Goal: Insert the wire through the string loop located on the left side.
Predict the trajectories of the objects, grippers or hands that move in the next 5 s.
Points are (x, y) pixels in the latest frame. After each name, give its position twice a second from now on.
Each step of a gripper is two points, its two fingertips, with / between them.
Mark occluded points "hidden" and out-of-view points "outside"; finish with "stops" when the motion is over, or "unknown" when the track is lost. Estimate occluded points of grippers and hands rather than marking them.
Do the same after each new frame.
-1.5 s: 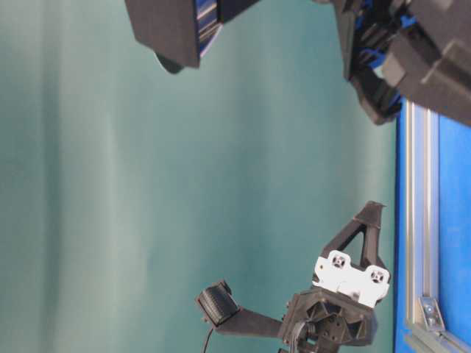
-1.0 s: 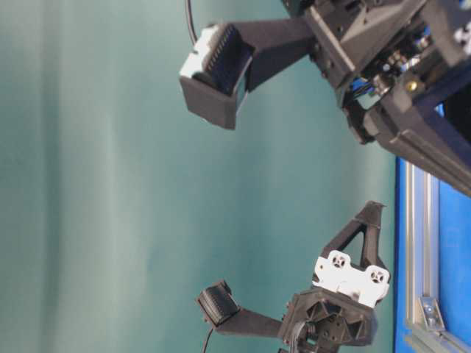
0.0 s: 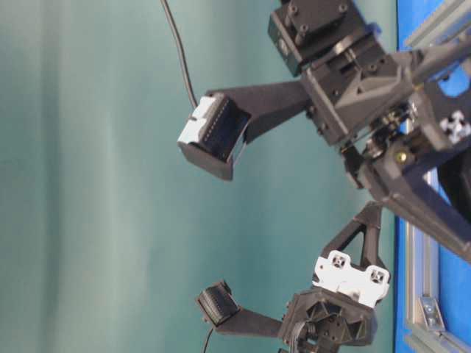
left gripper: (380, 204)/(378, 203) (380, 204)/(378, 203) (380, 204)/(378, 203) (380, 204)/(378, 203) (380, 204)/(378, 203) (380, 204)/(378, 203) (380, 204)/(378, 203) (382, 205)/(379, 204) (384, 207)/(381, 206) (385, 266)/(382, 265) (395, 332)/(391, 330)

